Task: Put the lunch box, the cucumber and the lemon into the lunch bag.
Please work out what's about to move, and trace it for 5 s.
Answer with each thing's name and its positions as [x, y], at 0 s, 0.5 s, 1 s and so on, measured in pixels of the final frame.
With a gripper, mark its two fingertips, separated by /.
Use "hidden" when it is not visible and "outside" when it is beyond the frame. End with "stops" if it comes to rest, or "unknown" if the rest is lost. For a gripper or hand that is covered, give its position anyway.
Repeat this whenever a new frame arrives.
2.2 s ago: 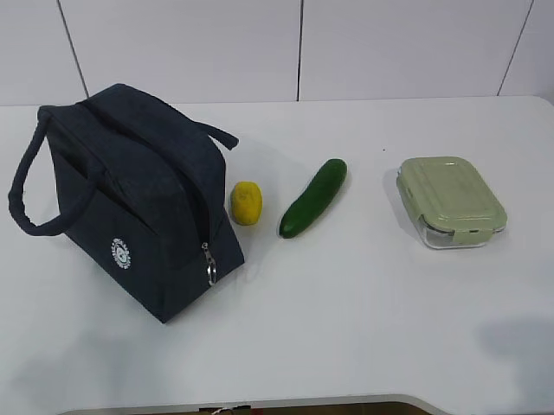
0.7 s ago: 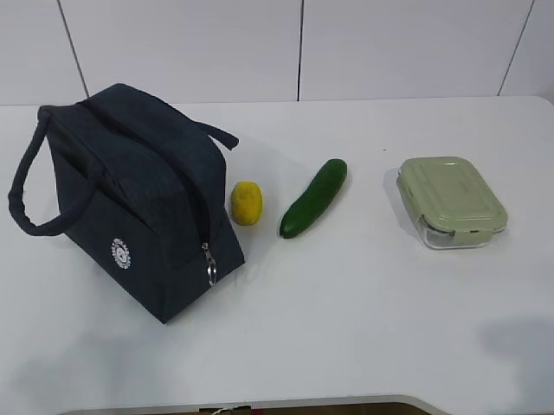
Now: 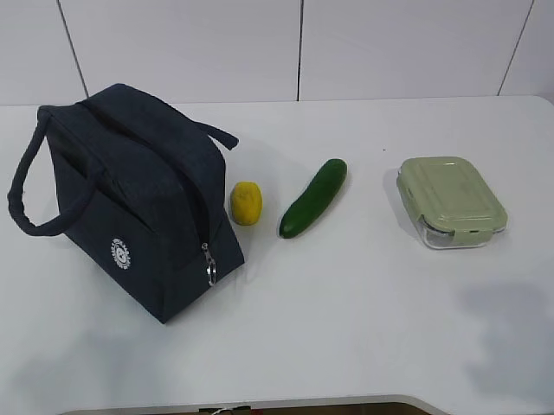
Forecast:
lunch box with green lid: [451, 201] [451, 201] [451, 201] [451, 201] [451, 201] [451, 201] [451, 201] [450, 201] [445, 200] [439, 197] [438, 195]
robot's right gripper: outside outside outside [528, 22]/outside [526, 82]/outside [489, 136]/[514, 141] [500, 141]/[520, 152] [478, 179]/[494, 189] [463, 184]/[477, 196] [456, 181]/[469, 198] [454, 177]/[468, 196]

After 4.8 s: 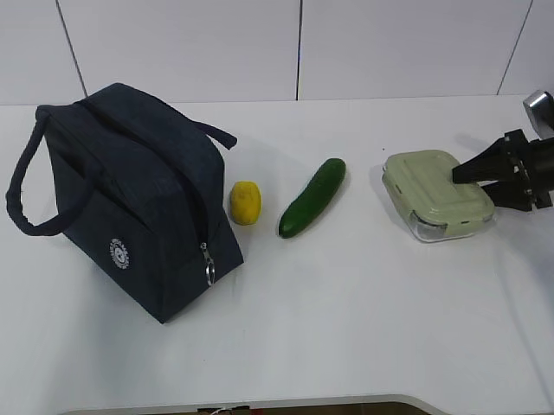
lunch box with green lid: [438, 195] [438, 195] [438, 195] [438, 195] [437, 195] [434, 195] [432, 195] [432, 195] [431, 194] [430, 191] [435, 170]
robot's right gripper: [455, 179]/[469, 198] [454, 172]/[467, 193] [453, 171]/[467, 192] [451, 171]/[465, 193] [443, 172]/[457, 193] [444, 175]/[456, 193] [444, 176]/[456, 192] [444, 176]/[455, 192] [445, 176]/[455, 192] [444, 174]/[455, 191] [452, 152]/[463, 169]

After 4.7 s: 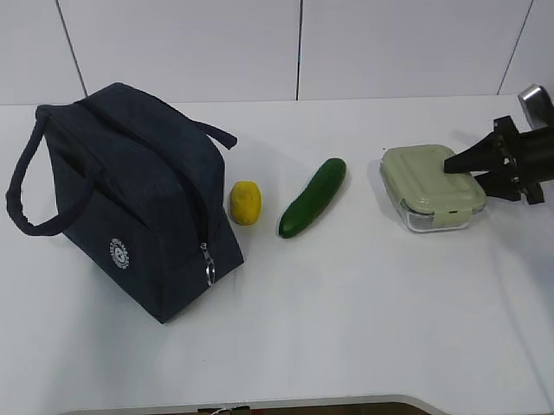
navy lunch bag: [138, 201] [138, 201] [138, 201] [138, 201] [138, 201] [139, 201] [140, 201] [143, 200] [145, 199] [148, 199] [151, 201]
lunch box with green lid: [433, 188] [437, 156] [436, 127] [412, 105] [374, 82] [352, 64] [345, 64] [314, 55] [283, 46] [233, 52] [170, 73]
robot's left gripper: outside outside outside outside/[13, 91] [31, 142]/[57, 114] [71, 145]/[94, 118] [111, 158]/[136, 134] [107, 159]/[132, 138] [118, 149]/[119, 148] [121, 147]/[122, 146] [129, 141]/[130, 141]
robot's right gripper: [447, 169]/[458, 186] [452, 140]/[463, 157] [459, 103]/[469, 122] [423, 90]/[433, 110] [392, 52]/[402, 72] [365, 44]/[375, 65] [365, 43]/[374, 65] [362, 43]/[371, 65] [321, 14]/[332, 37] [251, 16]/[265, 39] [195, 39]/[214, 59]

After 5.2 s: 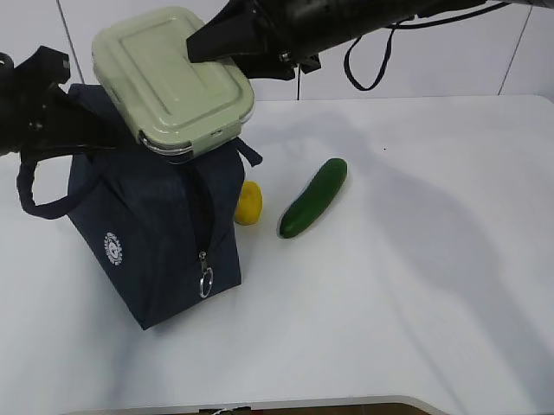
navy lunch bag: [151, 201] [151, 206] [149, 209] [146, 211] [143, 214] [143, 214] [145, 211] [145, 211] [142, 213] [139, 216] [136, 218]
lunch box with green lid: [173, 85] [179, 130] [178, 162] [177, 178] [174, 189] [173, 195] [174, 201] [170, 212] [163, 218] [156, 220] [149, 223]
robot's left gripper: [130, 140]/[131, 138] [131, 139]/[132, 138] [131, 139]/[132, 138] [131, 139]/[132, 138] [133, 137]/[134, 136] [133, 137]/[134, 136] [133, 137]/[134, 136] [130, 142]/[131, 141] [94, 143]/[95, 142] [89, 155]/[91, 154] [91, 157]/[92, 157]
robot's right gripper: [199, 50]/[219, 67] [196, 101]/[217, 109] [175, 149]/[196, 145] [169, 157]/[190, 151] [161, 175]/[181, 163] [159, 183]/[179, 168] [157, 186]/[178, 169] [146, 164]/[168, 146] [215, 105]/[244, 90] [314, 87]/[352, 80] [299, 129]/[337, 129]

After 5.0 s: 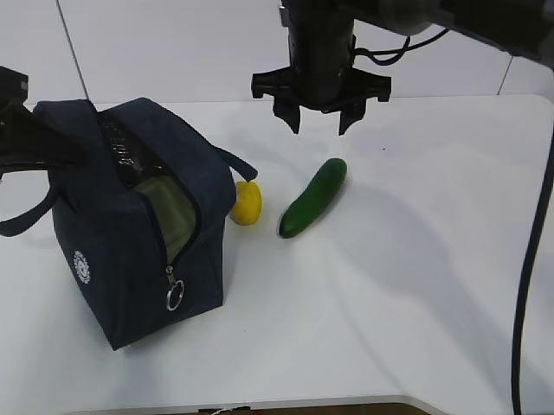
green cucumber: [314, 198] [314, 198] [314, 198] [315, 199] [315, 200] [317, 199] [310, 148] [285, 111] [233, 80] [176, 71] [144, 71]
robot's right gripper: [299, 129]/[339, 130] [301, 147]/[347, 151] [312, 164]/[354, 173] [308, 179]/[349, 188] [307, 189]/[347, 198] [314, 191]/[338, 196] [302, 140]/[326, 141] [274, 103]/[299, 104] [220, 70]/[247, 74] [161, 54]/[188, 64] [123, 58]/[153, 68]

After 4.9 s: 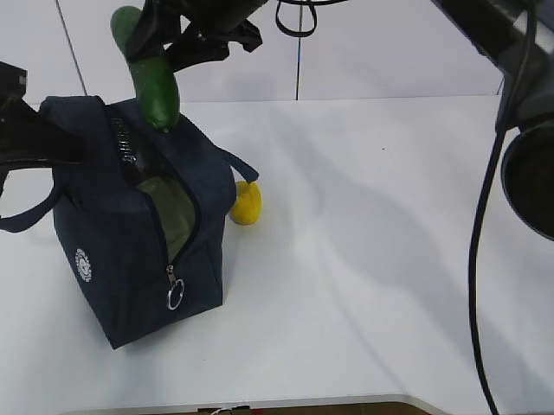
navy lunch bag: [138, 216] [138, 216] [138, 216] [138, 216] [137, 217] [137, 218] [132, 220] [117, 217] [111, 219] stops
lunch box with green lid: [149, 223] [149, 223] [149, 223] [149, 223] hidden [151, 225] [143, 226] [127, 230] [120, 232] stops
green cucumber: [148, 69] [131, 79] [144, 141] [155, 184] [160, 200] [155, 204] hidden hidden hidden hidden hidden
robot's left gripper: [96, 155]/[97, 155] [96, 155]/[97, 154] [96, 155]/[97, 154] [96, 155]/[97, 154] [97, 157]/[98, 156] [96, 159]/[97, 158] [86, 169]/[87, 168] [43, 158]/[45, 157] [27, 169]/[28, 168] [21, 174]/[22, 173] [20, 174]/[21, 173]
robot's right gripper: [138, 54]/[166, 65] [120, 60]/[150, 69] [140, 116]/[171, 120] [133, 176]/[164, 173] [133, 186]/[168, 183] [120, 162]/[161, 159] [167, 88]/[207, 80] [210, 100]/[248, 90] [224, 136]/[261, 127] [239, 154]/[274, 144] [241, 174]/[276, 167]

